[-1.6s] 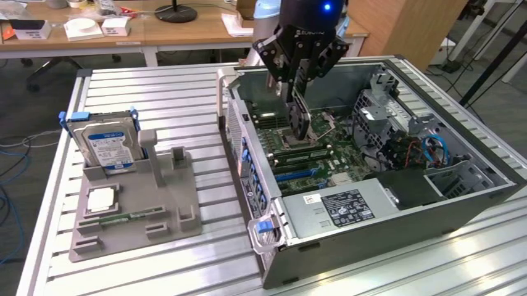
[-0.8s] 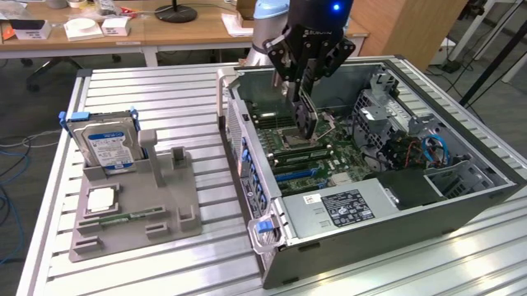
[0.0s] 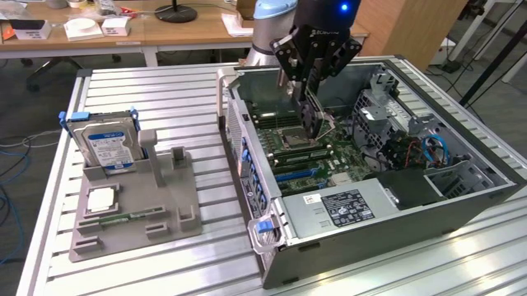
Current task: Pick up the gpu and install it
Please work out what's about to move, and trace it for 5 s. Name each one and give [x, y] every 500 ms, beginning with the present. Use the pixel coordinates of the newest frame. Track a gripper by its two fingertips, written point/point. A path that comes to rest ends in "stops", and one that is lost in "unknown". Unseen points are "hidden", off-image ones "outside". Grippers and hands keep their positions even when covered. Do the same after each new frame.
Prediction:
graphics card: [306, 104] [309, 104] [313, 104] [316, 104] [319, 103] [323, 102] [326, 102] [329, 101] [333, 101] [336, 100] [339, 99]
gripper: [309, 98]/[300, 99] [312, 98]/[303, 99] [315, 98]/[306, 99] [319, 97]/[310, 98] [323, 97]/[314, 98] [327, 96]/[318, 97] [330, 96]/[322, 97] [334, 96]/[325, 97] [337, 95]/[329, 96] [340, 95]/[332, 96] [343, 95]/[335, 96]

